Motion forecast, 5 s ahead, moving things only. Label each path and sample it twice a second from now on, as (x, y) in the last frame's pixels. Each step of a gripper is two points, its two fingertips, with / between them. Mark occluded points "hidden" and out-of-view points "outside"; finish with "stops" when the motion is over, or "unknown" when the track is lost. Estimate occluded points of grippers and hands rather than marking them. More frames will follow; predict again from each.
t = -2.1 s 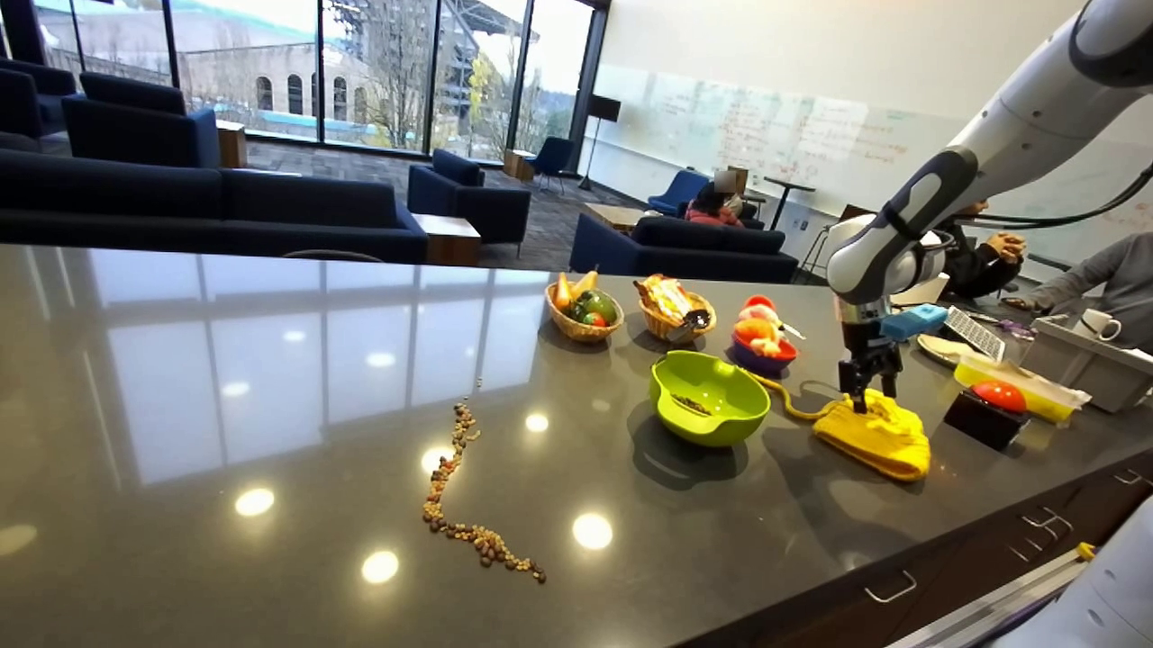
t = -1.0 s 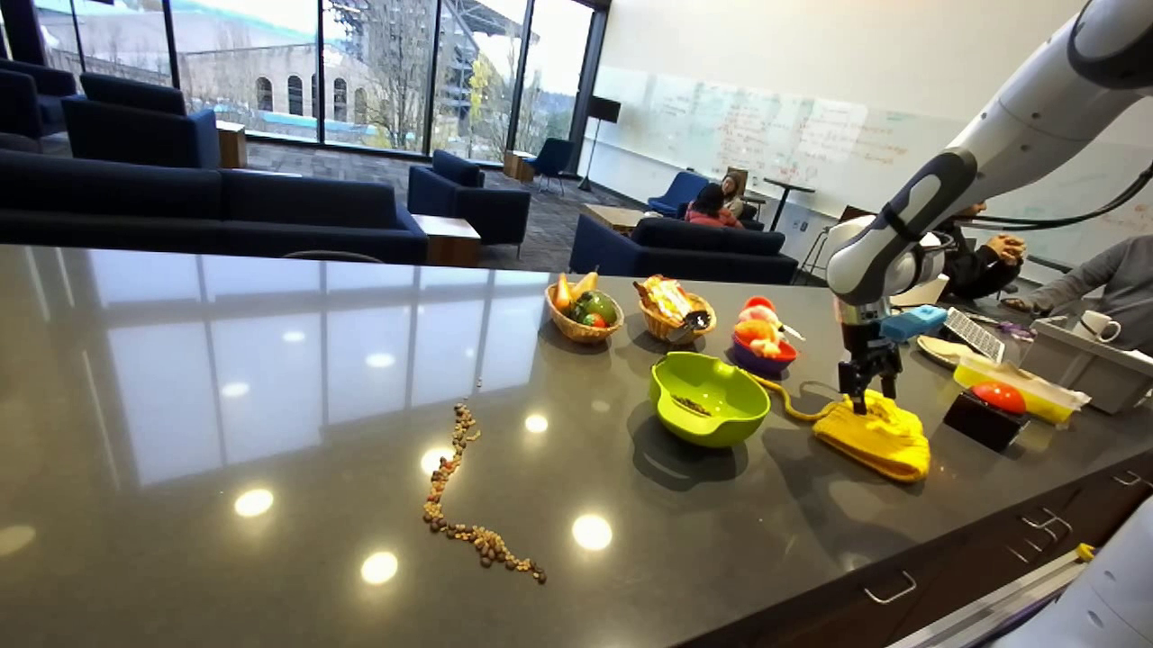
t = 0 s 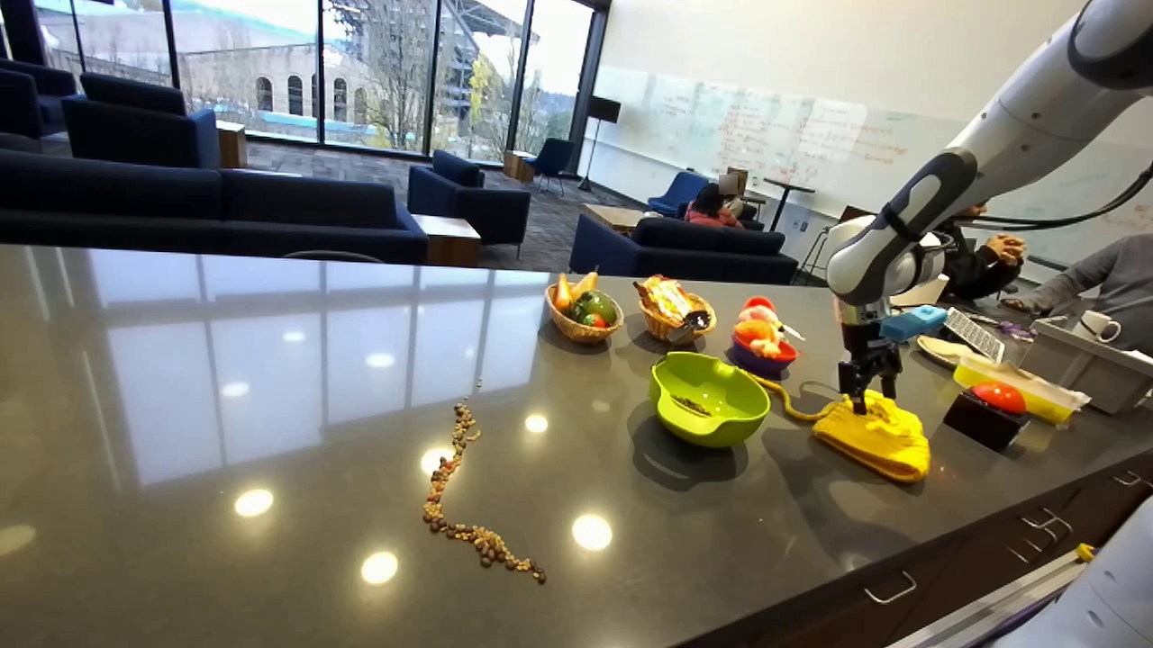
gripper: (888, 400)/(862, 415) (888, 400)/(861, 415) (892, 394)/(865, 408) (898, 396)/(867, 404) (873, 398)/(839, 399) (875, 394)/(840, 395) (882, 400)/(847, 401) (878, 404)/(853, 405) (863, 401)/(857, 401) (861, 387)/(857, 387) (857, 381)/(852, 382)

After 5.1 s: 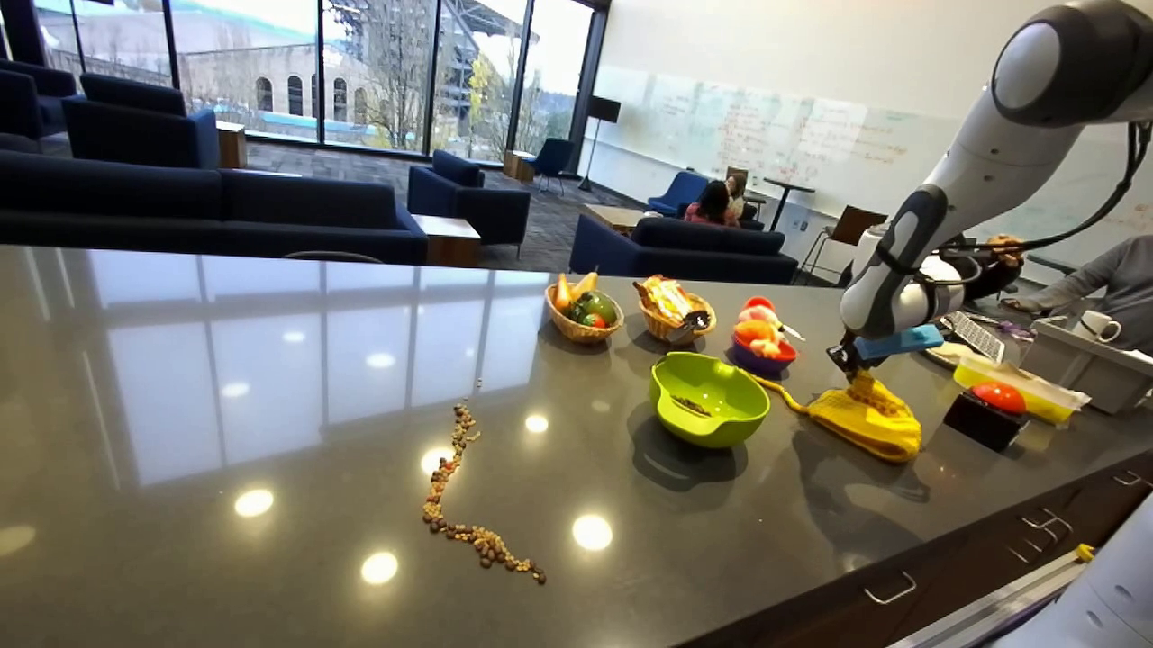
gripper: (856, 381)/(851, 382) (863, 376)/(858, 376) (868, 386)/(863, 386) (851, 392)/(846, 393) (862, 394)/(839, 397) (880, 384)/(834, 389) (901, 381)/(854, 385) (910, 386)/(862, 389) (902, 394)/(855, 395) (894, 398)/(848, 397) (891, 410)/(847, 407)

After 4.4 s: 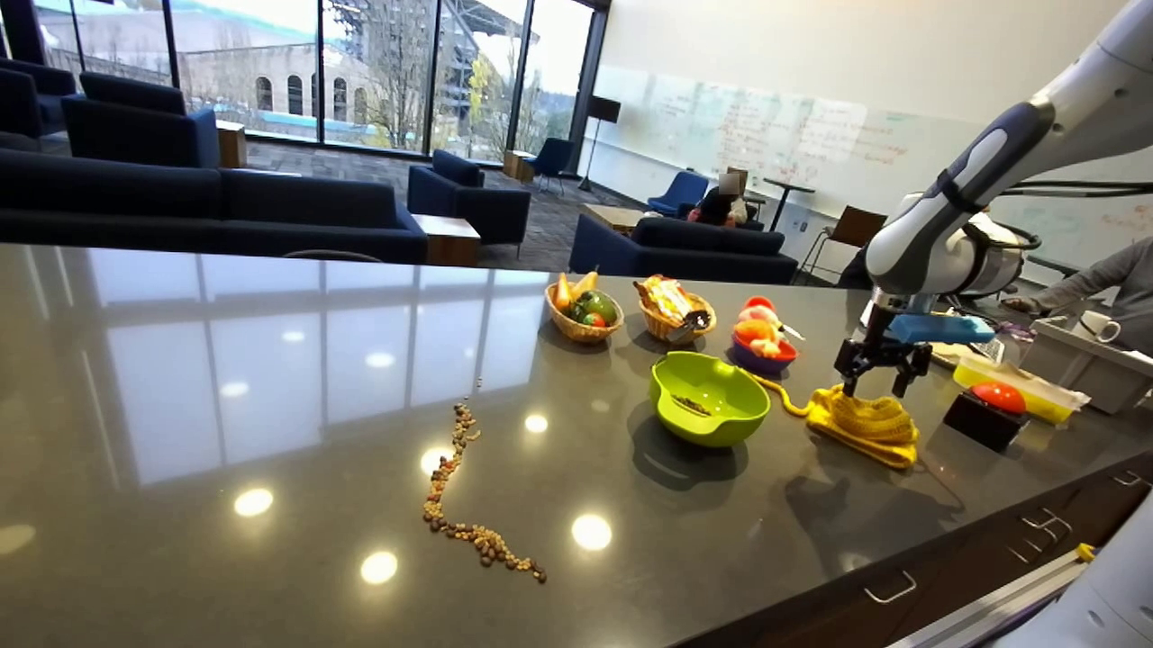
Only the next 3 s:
gripper: (894, 397)/(849, 397) (891, 407)/(847, 404) (889, 428)/(845, 423) (881, 434)/(839, 430) (895, 422)/(855, 423) (903, 397)/(865, 402) (886, 386)/(858, 394)

